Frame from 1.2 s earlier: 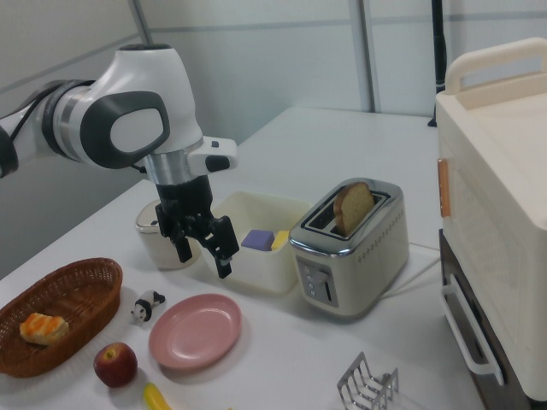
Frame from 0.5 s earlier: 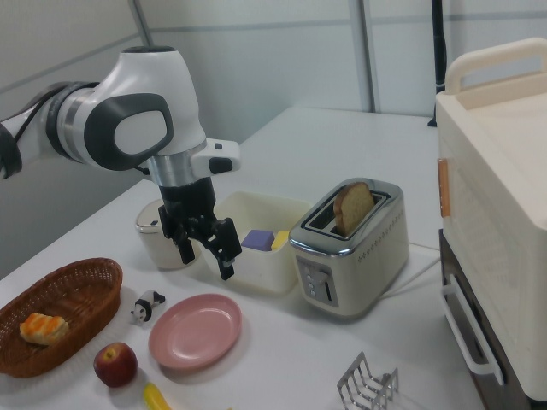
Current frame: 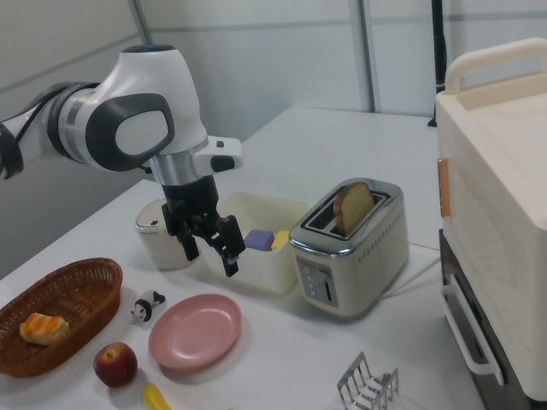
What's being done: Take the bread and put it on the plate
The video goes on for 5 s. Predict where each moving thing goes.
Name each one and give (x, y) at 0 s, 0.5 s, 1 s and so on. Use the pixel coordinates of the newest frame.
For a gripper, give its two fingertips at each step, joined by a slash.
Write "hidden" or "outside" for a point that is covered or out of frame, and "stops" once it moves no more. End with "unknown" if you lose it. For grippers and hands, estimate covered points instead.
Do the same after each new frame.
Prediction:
slice of bread: (353, 219) (353, 219) (353, 219) (353, 216) (355, 201) (356, 185) (339, 180) (275, 203) (217, 229) (204, 271) (200, 287)
gripper: (233, 273)/(197, 259) (261, 249)/(225, 237) (315, 211)/(281, 199) (345, 221)/(312, 211) (365, 214)/(338, 207) (348, 210)/(344, 209) (337, 143)/(334, 142) (274, 155)/(270, 153) (210, 213)/(206, 212) (204, 254)/(200, 254) (199, 266)/(195, 266)

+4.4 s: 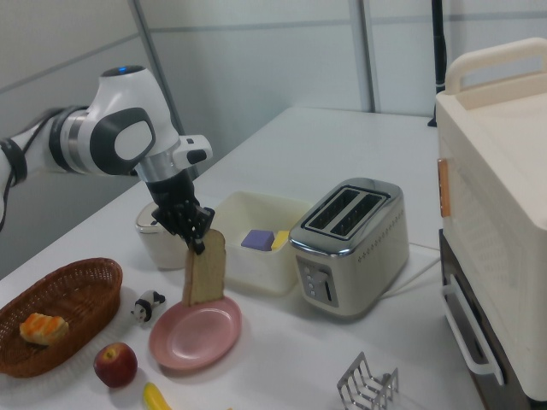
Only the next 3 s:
slice of bread: (205, 268) (201, 284) (196, 299) (189, 311) stops
gripper: (200, 251)/(196, 250) (202, 263)/(198, 263) (205, 271)/(183, 274) (197, 269)/(164, 272) (206, 255)/(174, 255) (231, 249)/(199, 232) (232, 257)/(200, 240)

